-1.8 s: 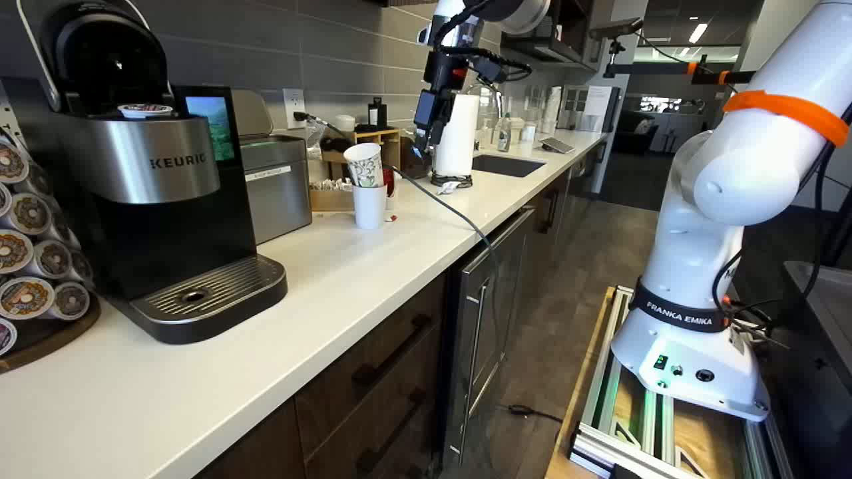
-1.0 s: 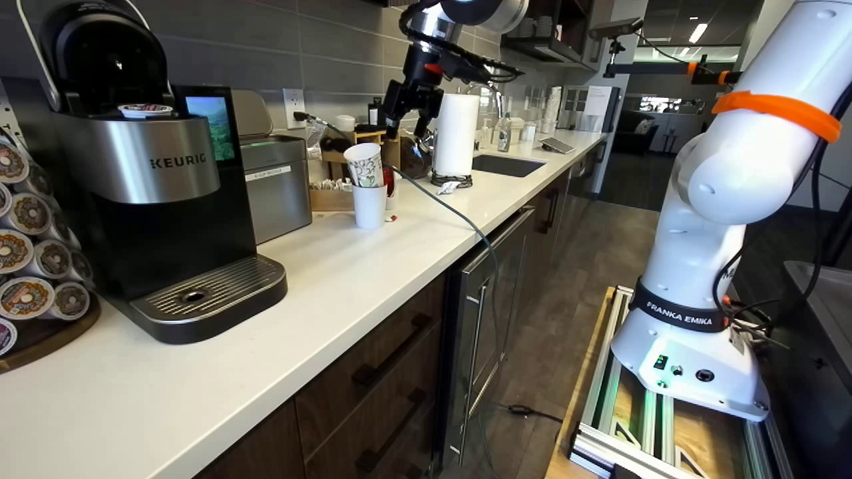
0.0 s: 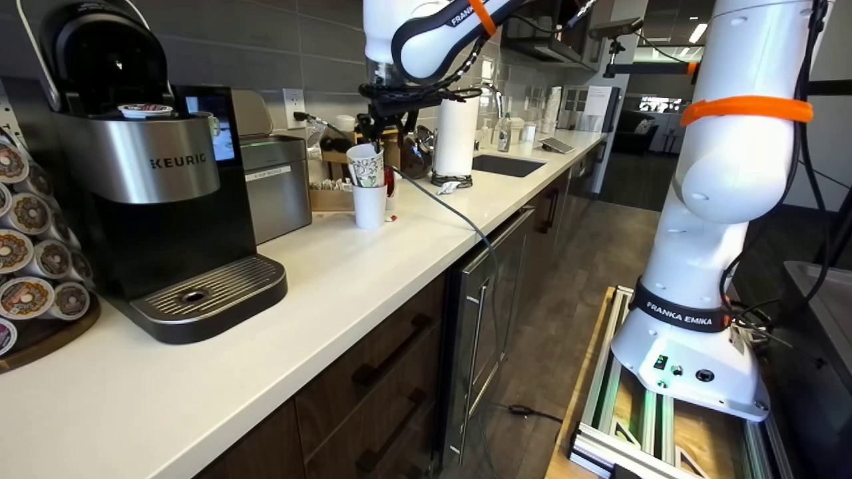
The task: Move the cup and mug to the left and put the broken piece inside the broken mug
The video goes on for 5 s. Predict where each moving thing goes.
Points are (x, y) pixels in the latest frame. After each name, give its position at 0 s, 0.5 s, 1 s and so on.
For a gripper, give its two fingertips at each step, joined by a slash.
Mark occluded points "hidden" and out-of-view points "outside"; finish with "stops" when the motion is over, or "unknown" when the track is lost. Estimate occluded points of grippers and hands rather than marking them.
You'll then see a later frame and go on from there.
patterned paper cup: (367, 169) (371, 168) (361, 145) (349, 120) (329, 159) (311, 183) (294, 208) (279, 229) stops
gripper: (400, 147)/(378, 152) (389, 151)/(386, 152) (382, 138)/(380, 138) (370, 99)/(369, 99) (353, 140)/(351, 140) (338, 184)/(337, 184) (320, 204)/(318, 204) (305, 203)/(298, 203) (315, 183)/(282, 181) (391, 131)/(356, 136) (431, 152)/(398, 159)

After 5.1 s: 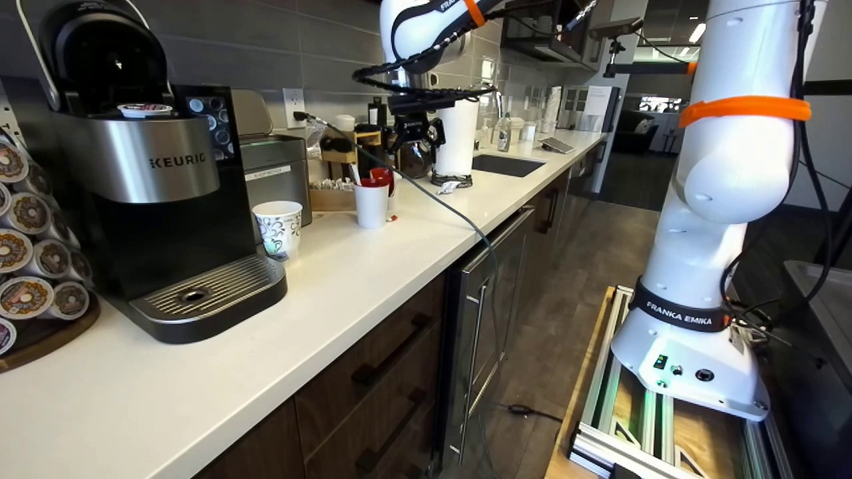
white mug with red handle: (370, 205) (370, 205) (370, 205) (371, 205) (369, 205) (342, 203) (325, 206) (328, 212) (330, 218) stops
gripper: (433, 163)/(399, 169) (420, 176)/(386, 174) (413, 188)/(382, 185) (397, 199)/(385, 198) (390, 197)/(386, 197) (359, 189)/(355, 189) (350, 192)/(346, 192) (359, 200)/(354, 200) (356, 207)/(352, 207) (353, 210)/(349, 210) (354, 201)/(337, 199)

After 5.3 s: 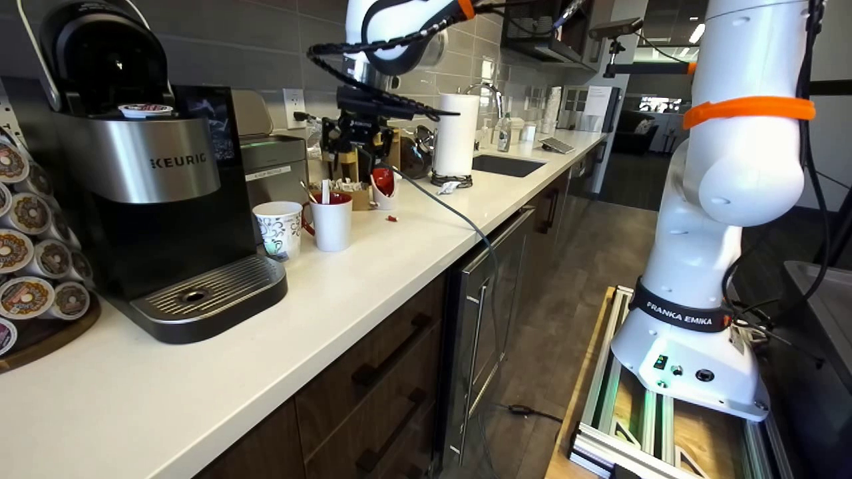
gripper: (370, 172)/(337, 169) (403, 146)/(372, 148) (415, 165)/(393, 168) (406, 166)/(386, 169) (409, 188)/(390, 193) (405, 202)/(386, 208) (403, 205)/(384, 211) (403, 212)/(385, 218) stops

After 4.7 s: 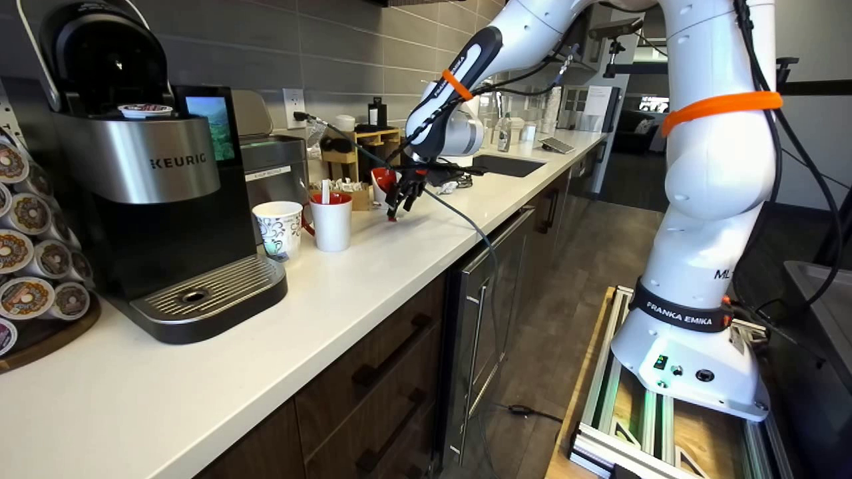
small red and white broken piece: (391, 218) (391, 218) (391, 218) (393, 218) (390, 213) (383, 185) (384, 172) stops
gripper: (405, 210)/(391, 217) (406, 209)/(389, 217) (403, 213)/(388, 221) (397, 219)/(392, 222) (394, 217)/(390, 218) (384, 186)/(380, 187) (385, 172)/(382, 174) stops

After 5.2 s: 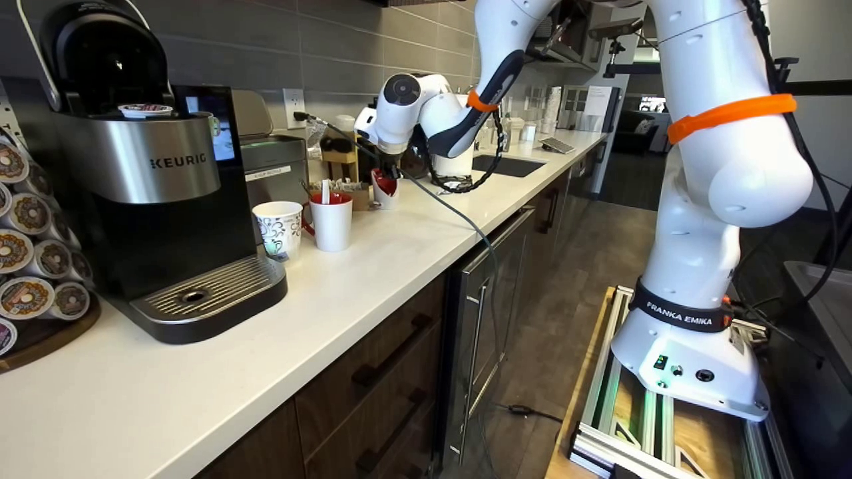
small red and white broken piece: (385, 174) (385, 175) (384, 180) (381, 191) (378, 198) (383, 206) (390, 217) stops
gripper: (382, 169)/(384, 175) (380, 168)/(383, 173) (380, 169)/(383, 174) (381, 176)/(386, 180) (376, 175)/(381, 179) (376, 186)/(381, 189) (384, 185)/(394, 190) (381, 184)/(404, 195) (386, 179)/(409, 189) (406, 181)/(427, 183) (410, 181)/(421, 182)

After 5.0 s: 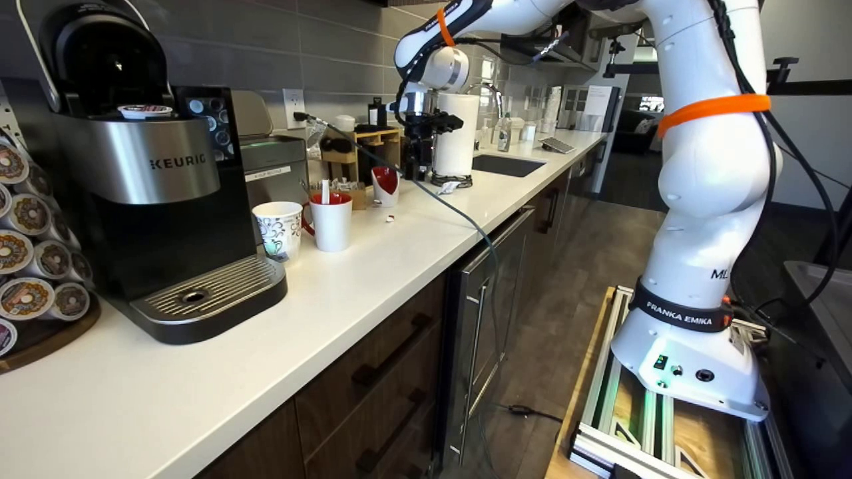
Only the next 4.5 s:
gripper: (410, 181)/(421, 182) (411, 180)/(420, 181) (408, 189)/(408, 190) (394, 206)/(383, 212) (415, 207)/(397, 216) (422, 205)/(402, 213) (434, 202)/(407, 211) (437, 199)/(407, 209) (428, 205)/(395, 210) (418, 208)/(384, 209)

